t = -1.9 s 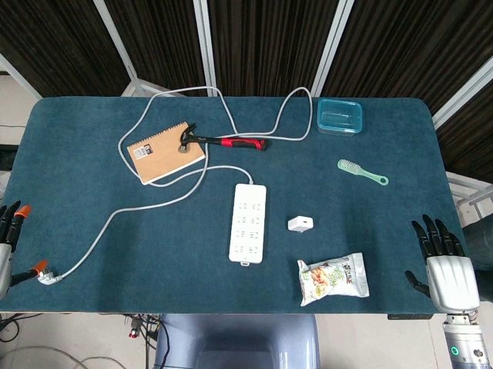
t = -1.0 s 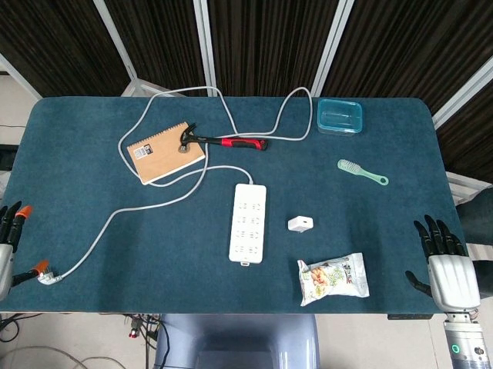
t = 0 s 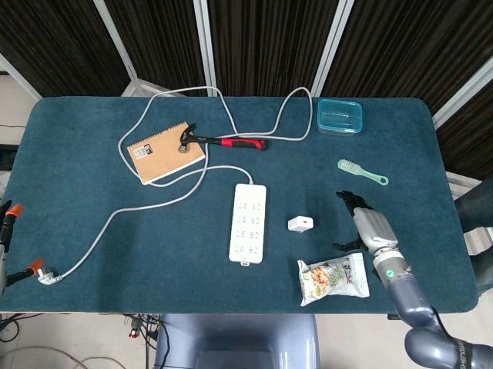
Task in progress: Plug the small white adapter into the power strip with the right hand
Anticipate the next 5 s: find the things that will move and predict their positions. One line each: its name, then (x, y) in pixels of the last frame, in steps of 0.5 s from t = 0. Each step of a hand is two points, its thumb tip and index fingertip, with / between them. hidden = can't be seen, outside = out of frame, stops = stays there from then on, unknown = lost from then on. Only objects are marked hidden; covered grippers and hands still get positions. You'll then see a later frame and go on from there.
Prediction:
small white adapter: (300, 224) (300, 224) (300, 224) (300, 224) (299, 224) (297, 221) (287, 218) (274, 214) (269, 213) (264, 217) (260, 215)
left robot hand: (42, 260)/(22, 205) (40, 259)/(18, 204) (41, 258)/(20, 204) (42, 259)/(21, 204) (42, 259)/(22, 204) (43, 259)/(23, 204) (40, 258)/(18, 204) (37, 256)/(14, 203) (36, 255)/(11, 202) stops
right robot hand: (334, 245)/(337, 194) (303, 237)/(304, 201) (303, 238)/(305, 213) (300, 233)/(302, 214) (298, 232)/(300, 214) (295, 229)/(298, 211) (286, 226)/(286, 208) (273, 222)/(273, 203) (269, 222)/(269, 202) (263, 226)/(263, 206) (258, 224)/(258, 205)

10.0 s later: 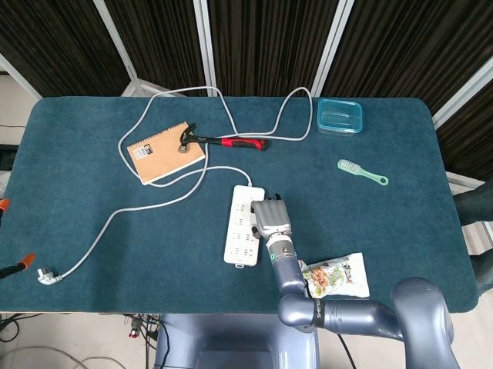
right robot hand: (254, 228)/(253, 210) (254, 230)/(253, 211) (255, 230)/(252, 211) (256, 233)/(252, 211) (260, 238)/(254, 203) (273, 222)/(268, 192) (277, 209)/(274, 192) (279, 203)/(277, 192) (269, 215)/(268, 204) (255, 220)/(253, 210) (250, 221)/(249, 211)

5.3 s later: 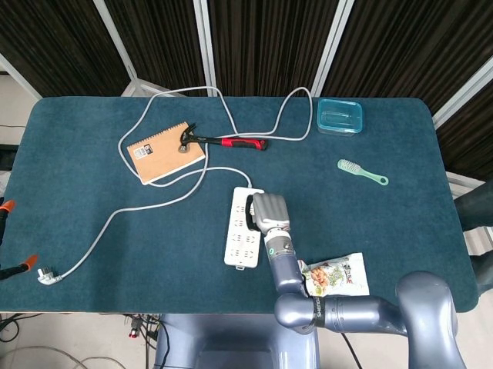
right robot hand: (249, 221)/(247, 211) (246, 222)/(244, 212) (244, 224)/(243, 214) (245, 225)/(244, 215) (243, 226)/(242, 216) (241, 226)/(240, 216) (240, 226)/(239, 216) (238, 227)/(237, 217) (238, 227)/(236, 217) (237, 227)/(235, 217) (241, 215)/(240, 204)

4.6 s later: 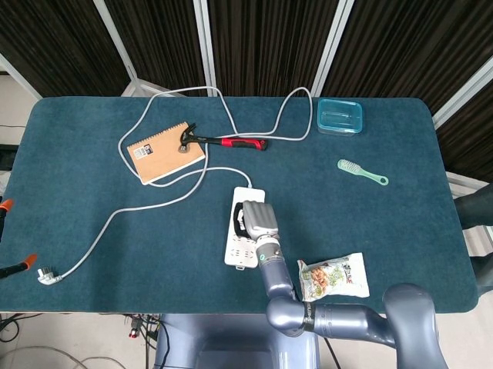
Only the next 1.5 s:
left robot hand: (36, 255)/(12, 201) (36, 254)/(12, 201) (40, 256)/(18, 202) (42, 257)/(22, 203)
right robot hand: (236, 228)/(235, 218) (243, 211)/(241, 201) (299, 220)/(299, 184) (344, 227)/(345, 171)

